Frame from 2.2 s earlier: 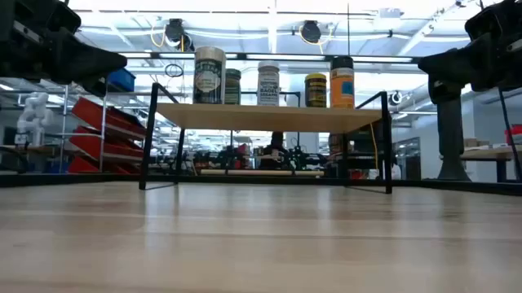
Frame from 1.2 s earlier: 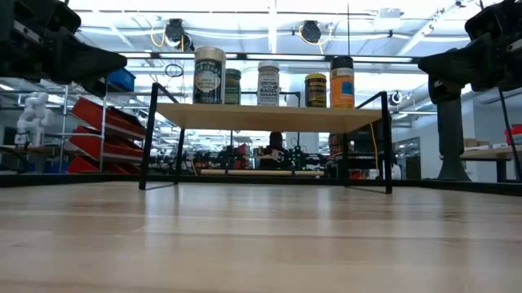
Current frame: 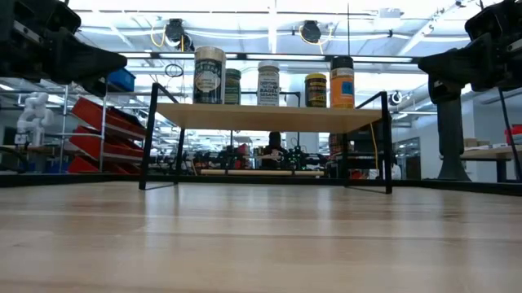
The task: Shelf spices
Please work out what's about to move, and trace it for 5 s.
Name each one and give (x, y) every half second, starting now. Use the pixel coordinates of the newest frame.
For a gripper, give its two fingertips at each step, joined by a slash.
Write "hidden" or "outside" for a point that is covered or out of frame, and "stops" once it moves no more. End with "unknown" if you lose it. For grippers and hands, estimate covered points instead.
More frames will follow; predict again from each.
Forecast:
robot's left gripper: (126, 64)/(126, 64) (126, 64)/(126, 64) (126, 64)/(126, 64) (126, 64)/(126, 64) (126, 64)/(126, 64) (126, 64)/(126, 64) (126, 64)/(126, 64) (126, 64)/(126, 64) (125, 30)/(125, 30) outside outside

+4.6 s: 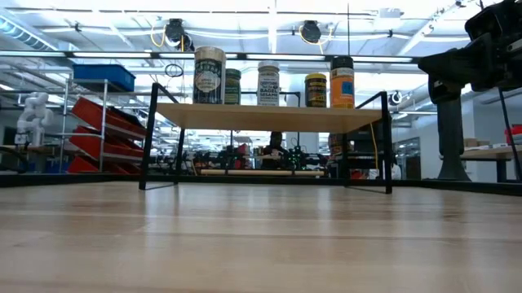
robot's left gripper: outside outside outside outside outside outside outside outside (213, 14)/(214, 1) (218, 33)/(220, 21) (212, 45)/(213, 34)
robot's right gripper: (419, 65)/(419, 65) (419, 64)/(419, 64) outside outside outside outside outside outside outside outside outside

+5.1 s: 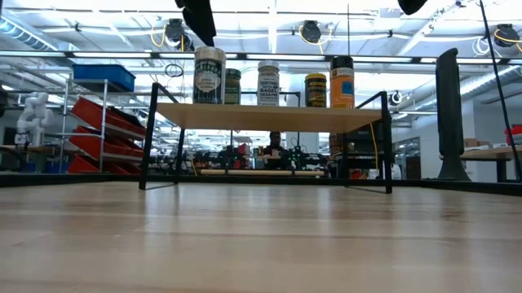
furikake seasoning jar: (210, 77) (210, 77) (210, 77) (210, 70) (210, 64) (210, 58) (216, 30) (221, 2) (219, 57) (244, 112) (237, 149)
robot's left gripper: (212, 47)/(213, 37) (212, 65)/(212, 54) (212, 66)/(210, 54) (209, 71)/(207, 61) (210, 70)/(207, 60) (212, 52)/(208, 40) (205, 12)/outside outside (227, 49)/(217, 23) (254, 98)/(245, 93) (241, 126)/(233, 127)

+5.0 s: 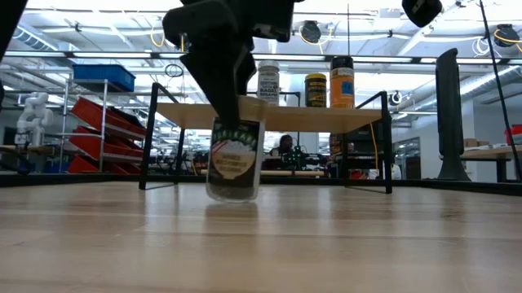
orange turmeric jar with black lid: (342, 84) (342, 84) (342, 84) (342, 84) (342, 84) (342, 84) (342, 84) (342, 84) (351, 81) (371, 36) (401, 13)
robot's left gripper: (241, 126)/(233, 127) (242, 119)/(236, 117) (240, 100)/(235, 94) (249, 28)/(252, 13) (251, 14)/(258, 1) (243, 21)/(248, 9) (242, 22)/(248, 10) (242, 22)/(248, 10) (241, 22)/(246, 11) (231, 21)/(236, 11) outside
robot's right gripper: outside outside outside outside (342, 8)/(337, 21) (338, 50)/(334, 60) (341, 68)/(336, 79) (342, 71)/(338, 78) (349, 64)/(346, 72) (363, 6)/(358, 21) outside

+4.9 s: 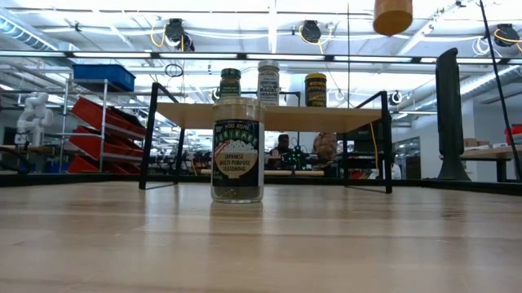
orange turmeric jar with black lid: (393, 6) (433, 44) (427, 93) (421, 142) (421, 147) (421, 152) stops
robot's left gripper: outside outside outside outside outside outside (225, 2)/outside (223, 55)/(228, 48) (232, 70)/(232, 60) (235, 86)/(234, 76) (234, 86)/(233, 81)
robot's right gripper: outside (431, 24)/(421, 40) (409, 96)/(403, 108) (418, 118)/(411, 126) (418, 131)/(410, 137) (403, 102)/(394, 114) (378, 36)/(366, 57) (380, 31)/(366, 55) stops

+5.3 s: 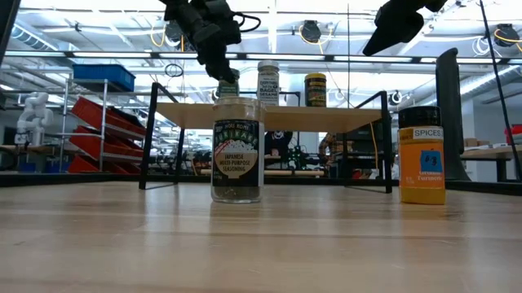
small green spice jar: (229, 90) (220, 31) (236, 15) (258, 8) (271, 7) (278, 9) (276, 15) (287, 12) (301, 8) (332, 4) (411, 9)
robot's left gripper: (232, 86)/(231, 80) (221, 24)/(217, 10) outside outside outside outside outside outside outside outside outside
robot's right gripper: (379, 29)/(365, 54) outside/(330, 15) outside outside outside outside/(276, 3) outside/(269, 15) outside/(268, 11) outside/(269, 8) outside outside

